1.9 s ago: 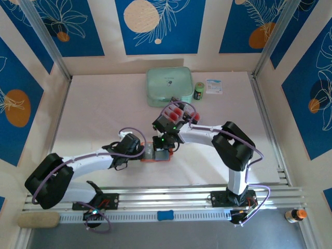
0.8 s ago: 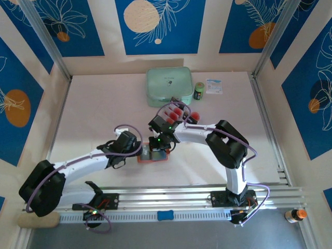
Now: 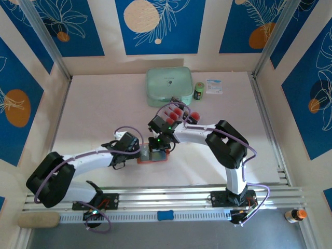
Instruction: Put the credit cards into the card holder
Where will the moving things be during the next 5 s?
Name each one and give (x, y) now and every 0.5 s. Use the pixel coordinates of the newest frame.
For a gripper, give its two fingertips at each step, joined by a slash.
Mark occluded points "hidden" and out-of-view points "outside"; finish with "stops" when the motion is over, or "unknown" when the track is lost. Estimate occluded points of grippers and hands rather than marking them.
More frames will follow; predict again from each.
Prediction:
robot's left gripper: (117, 153)/(135, 150) (117, 152)/(135, 150) (118, 147)/(135, 144) (118, 148)/(135, 145) (117, 153)/(134, 150) (117, 153)/(134, 150) (117, 153)/(134, 150) (117, 153)/(134, 150) (117, 153)/(134, 150) (118, 149)/(135, 146) (125, 143)/(142, 140)

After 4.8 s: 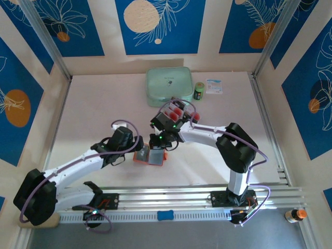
robot's left gripper: (121, 144)/(138, 140) (130, 144)/(147, 142) (135, 146)/(152, 146) (135, 150)/(151, 150) (134, 149)/(149, 150) (134, 149)/(148, 150) (134, 149)/(150, 150) (134, 149)/(150, 150) (134, 150)/(148, 150) stops
robot's right gripper: (152, 147)/(152, 147) (159, 148)/(159, 148) (161, 149)/(161, 149) (158, 149)/(158, 149) (158, 149)/(158, 149) (159, 150)/(162, 150) (160, 149)/(160, 149) (156, 150)/(156, 150) (155, 149)/(155, 149) (156, 148)/(158, 148) (155, 148)/(158, 148)

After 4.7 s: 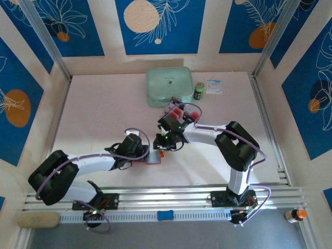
robot's left gripper: (134, 150)/(146, 150) (134, 150)/(146, 150) (134, 150)/(146, 150) (134, 150)/(146, 150) (134, 150)/(146, 149) (135, 149)/(147, 149) (135, 149)/(149, 149) (128, 146)/(145, 146) (129, 141)/(146, 140) (140, 141)/(157, 140) (150, 145)/(165, 143)
robot's right gripper: (156, 148)/(158, 148) (154, 147)/(157, 147) (152, 147)/(157, 148) (151, 146)/(154, 147) (151, 146)/(152, 146) (155, 148)/(156, 148) (156, 150)/(156, 150) (155, 145)/(161, 145) (161, 155)/(166, 154) (170, 149)/(170, 149) (171, 151)/(171, 151)

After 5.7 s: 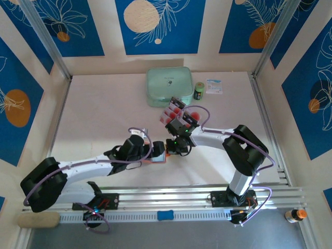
robot's left gripper: (148, 146)/(162, 145) (148, 145)/(162, 144) (144, 149)/(159, 149) (143, 150)/(158, 151) (142, 151)/(158, 152) (142, 151)/(157, 152) (137, 152)/(153, 152) (137, 151)/(153, 151) (137, 152)/(153, 152) (136, 152)/(152, 151) (136, 151)/(149, 151)
robot's right gripper: (171, 152)/(171, 152) (171, 152)/(171, 152) (171, 152)/(171, 152) (169, 148)/(172, 148) (162, 140)/(164, 140) (163, 146)/(163, 146) (162, 146)/(163, 146) (163, 144)/(163, 144) (160, 145)/(160, 145) (157, 147)/(157, 147) (157, 147)/(157, 147)

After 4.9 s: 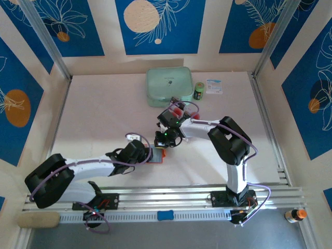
robot's left gripper: (135, 152)/(149, 151) (138, 150)/(148, 149) (139, 149)/(149, 149) (139, 149)/(148, 149) (139, 149)/(149, 149) (135, 151)/(149, 150) (124, 151)/(139, 149) (120, 154)/(135, 152) (122, 157)/(138, 155) stops
robot's right gripper: (157, 147)/(157, 147) (157, 146)/(158, 146) (156, 145)/(161, 146) (154, 144)/(161, 146) (154, 144)/(159, 145) (150, 141)/(158, 145) (140, 139)/(148, 143) (137, 143)/(145, 147) (136, 142)/(144, 146) (148, 138)/(156, 141) (163, 147)/(172, 147)

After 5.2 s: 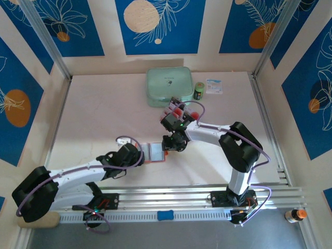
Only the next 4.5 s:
orange card holder: (150, 152) (151, 152) (160, 153) stops
robot's left gripper: (124, 156)/(140, 155) (129, 149)/(145, 148) (132, 152)/(148, 151) stops
robot's right gripper: (166, 149)/(172, 149) (170, 148)/(170, 148) (179, 150)/(179, 150) (178, 139)/(186, 139) (180, 117)/(199, 116) (187, 113)/(205, 112) (183, 110)/(195, 109) (188, 114)/(194, 113) (189, 116)/(193, 114) (189, 116)/(191, 115)

